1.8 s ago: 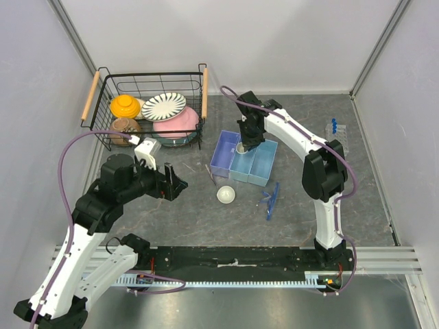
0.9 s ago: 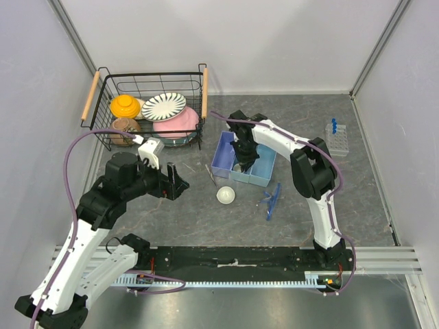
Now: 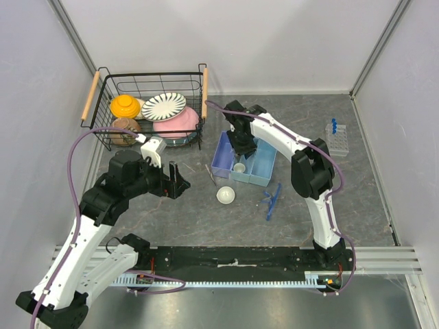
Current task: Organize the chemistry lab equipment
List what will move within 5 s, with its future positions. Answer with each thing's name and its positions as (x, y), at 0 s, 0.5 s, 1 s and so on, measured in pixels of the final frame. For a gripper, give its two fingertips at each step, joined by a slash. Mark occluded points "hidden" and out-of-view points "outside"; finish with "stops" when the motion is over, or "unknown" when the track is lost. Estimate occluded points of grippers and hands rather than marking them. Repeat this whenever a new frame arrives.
robot's right gripper: (239, 160)/(245, 158) (225, 159)/(232, 156) (202, 158)/(211, 154) (192, 161)/(205, 156) (190, 161)/(203, 155) (191, 160)/(204, 154) (191, 160)/(204, 154) (194, 166)/(207, 159) (196, 165)/(206, 159) (198, 167)/(207, 162) (198, 168)/(208, 162)

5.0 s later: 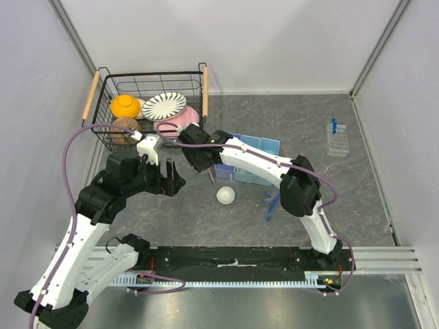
robot's right gripper: (198, 169)/(208, 163) (216, 151)/(227, 146) (246, 145)/(257, 142) (246, 149)/(256, 144) (245, 155)/(253, 149) (244, 155)/(252, 150) (243, 152)/(254, 145) (241, 142)/(255, 133) (233, 177)/(244, 168) (229, 179)/(238, 173) (227, 181)/(234, 176)

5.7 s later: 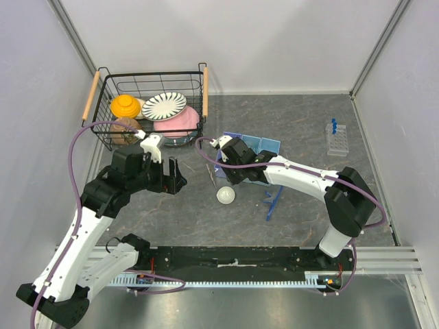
clear beaker: (228, 182) (228, 182) (228, 182) (228, 180) hidden (277, 147) (272, 146) (271, 147) stops
robot's right gripper: (229, 179)/(232, 177) (230, 175)/(231, 175) (230, 174)/(230, 174) (239, 167)/(239, 167) (279, 141)/(279, 141) (277, 140)/(278, 140) (271, 140)/(271, 140) (272, 141)/(272, 141) (272, 146)/(272, 146) (267, 147)/(276, 147) (254, 151)/(266, 150)

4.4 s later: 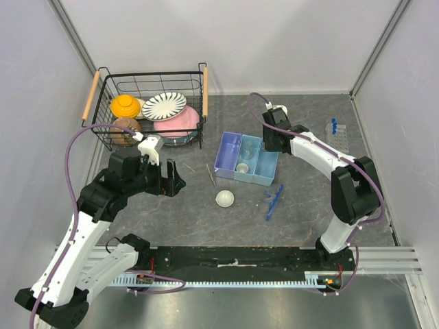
white evaporating dish: (225, 199) (225, 199) (225, 199) (225, 199) (225, 199) (225, 199) (239, 180) (268, 164) (272, 158) (266, 159) (265, 164)
robot's right gripper: (268, 147)/(276, 147) (258, 146)/(269, 145) (238, 193)/(248, 191) (233, 201)/(242, 201) (230, 200)/(236, 200) (232, 200)/(232, 200) (249, 177)/(249, 177) (291, 156)/(291, 156) (281, 155)/(281, 155) (274, 157)/(274, 157) (270, 163)/(270, 163)

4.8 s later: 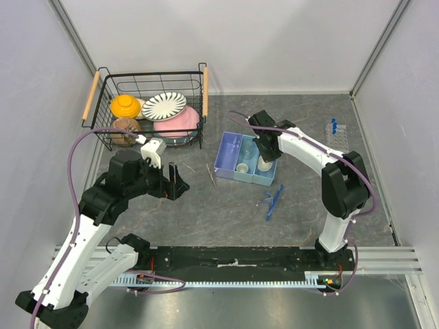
robot's left gripper: (169, 181)/(188, 186) (169, 180)/(188, 186) (169, 180)/(188, 185) (169, 180)/(188, 185) (169, 180)/(188, 185) (167, 181)/(186, 186) (166, 184)/(184, 190) (167, 186)/(185, 193) stops
robot's right gripper: (272, 160)/(272, 160) (270, 167)/(270, 167) (269, 166)/(273, 164) (263, 145)/(269, 142) (244, 173)/(252, 171) (212, 193)/(220, 189) (207, 185)/(215, 181) (209, 182)/(216, 179) (210, 184)/(216, 181) (212, 183)/(212, 183) (209, 189)/(209, 189)

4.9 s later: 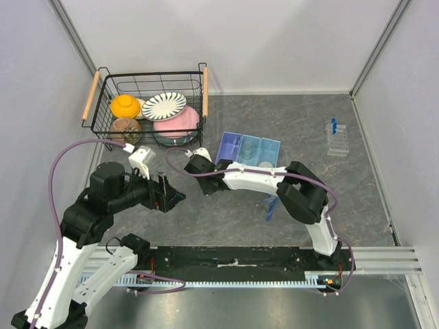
robot's right gripper: (210, 188)/(210, 188) (209, 171)/(209, 171) (228, 151)/(228, 151) (229, 156)/(229, 156) (231, 160)/(231, 160) (225, 154)/(230, 154) (254, 151)/(263, 152) (285, 189)/(293, 193) (281, 204)/(288, 210) (278, 202)/(284, 208) (275, 200)/(279, 205)

